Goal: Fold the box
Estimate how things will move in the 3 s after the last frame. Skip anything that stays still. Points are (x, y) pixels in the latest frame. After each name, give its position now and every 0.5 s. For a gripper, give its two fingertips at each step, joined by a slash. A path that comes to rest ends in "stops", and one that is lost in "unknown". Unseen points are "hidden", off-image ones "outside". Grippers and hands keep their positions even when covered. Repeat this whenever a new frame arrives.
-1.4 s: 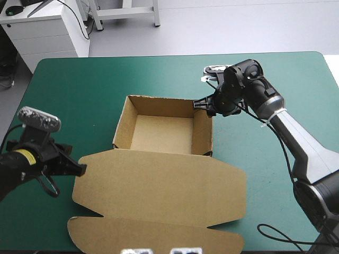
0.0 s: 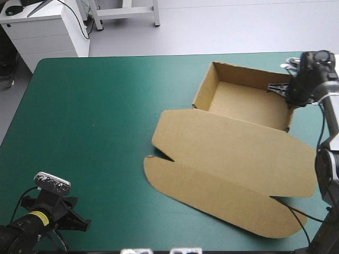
open brown cardboard box: (234, 151) (281, 145) (292, 150) stops
right gripper: (268, 89)/(269, 85) (332, 93)/(335, 88) outside outside (299, 129)/(300, 123) (275, 191)/(275, 184) (268, 223)/(267, 215)

